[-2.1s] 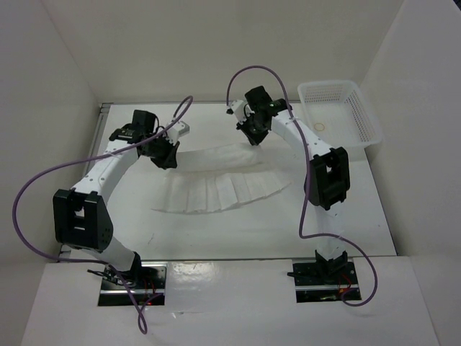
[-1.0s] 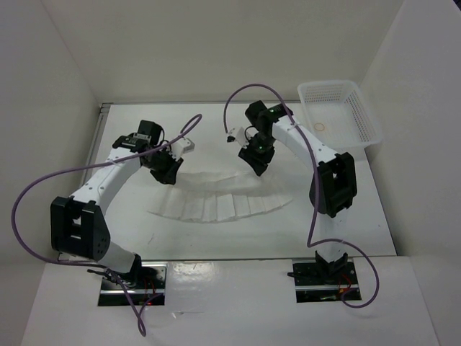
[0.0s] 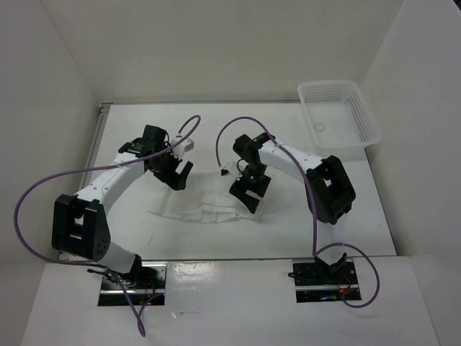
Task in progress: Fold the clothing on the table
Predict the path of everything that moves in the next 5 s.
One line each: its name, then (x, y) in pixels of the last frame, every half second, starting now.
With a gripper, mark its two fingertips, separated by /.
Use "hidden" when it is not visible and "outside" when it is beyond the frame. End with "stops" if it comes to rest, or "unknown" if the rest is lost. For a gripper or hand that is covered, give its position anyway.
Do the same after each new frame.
white pleated skirt: (215, 196) (215, 191) (215, 185) (215, 180) (215, 175) (216, 174) (217, 173) (217, 176) stops
robot's left gripper: (168, 175)/(185, 187) (168, 176)/(186, 186) (161, 178)/(180, 187) (160, 181)/(179, 190) (158, 168)/(177, 177) (172, 179)/(184, 183) (171, 181)/(180, 184) (175, 193)/(179, 193) (171, 192)/(176, 189) (172, 189)/(178, 183) (180, 193)/(185, 190)
robot's right gripper: (253, 212)/(261, 197) (262, 199)/(275, 187) (262, 188)/(277, 175) (256, 155)/(272, 143) (255, 140)/(271, 128) (269, 147)/(287, 135) (271, 153)/(289, 141) (269, 154)/(286, 142) (266, 157)/(282, 146) (264, 156)/(280, 145) (263, 155)/(279, 144)

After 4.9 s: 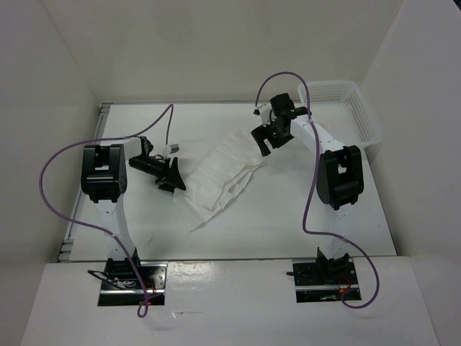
white pleated skirt: (218, 177) (218, 177) (218, 178) (218, 178) (218, 178) (216, 181) (217, 181) (213, 177) (206, 185) (203, 188) (202, 187)
robot's left gripper: (179, 192)/(185, 189) (181, 193)/(181, 193) (180, 193)/(180, 193) (179, 194)/(179, 194) (179, 194)/(179, 194) (179, 196)/(179, 196) (179, 197)/(179, 197) (178, 191)/(178, 191) stops
robot's right gripper: (263, 155)/(279, 144) (265, 141)/(280, 133) (263, 139)/(274, 135) (258, 144)/(269, 140) (246, 150)/(255, 146) (248, 157)/(249, 156) (252, 151)/(252, 151) (240, 137)/(240, 137) (207, 165)/(207, 165) (197, 174)/(198, 173) (187, 188)/(187, 186)

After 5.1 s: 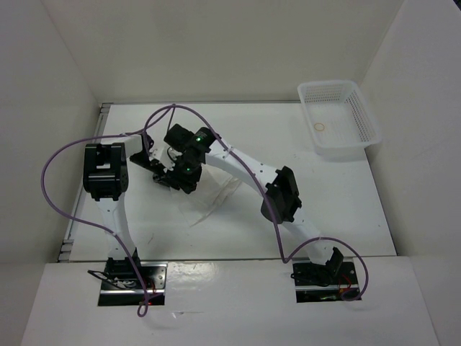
robot's right gripper: (187, 194)/(190, 184) (190, 194)/(196, 175) (186, 192)/(193, 173) (173, 203)/(182, 184) (173, 200)/(183, 180) (176, 194)/(179, 190) (183, 198)/(183, 198) (192, 200)/(192, 200) (191, 206)/(191, 206) (182, 216)/(187, 200) (183, 201)/(188, 181)

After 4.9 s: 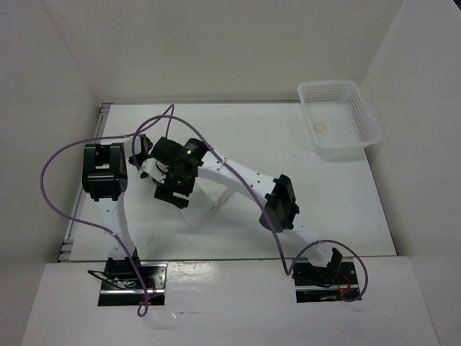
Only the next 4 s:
robot's left gripper: (179, 190)/(179, 190) (156, 183)/(164, 182) (162, 156)/(169, 158) (184, 181)/(188, 182) (185, 195)/(187, 189) (170, 140)/(177, 146) (102, 180)/(123, 176) (85, 185)/(107, 178) (86, 185)/(108, 177)
robot's right gripper: (181, 207)/(186, 188) (205, 174)/(215, 157) (225, 181)/(236, 165) (269, 167)/(284, 154) (270, 168)/(285, 155) (273, 166)/(289, 153) (343, 158)/(367, 161) (339, 169)/(362, 173) (335, 167)/(358, 169)

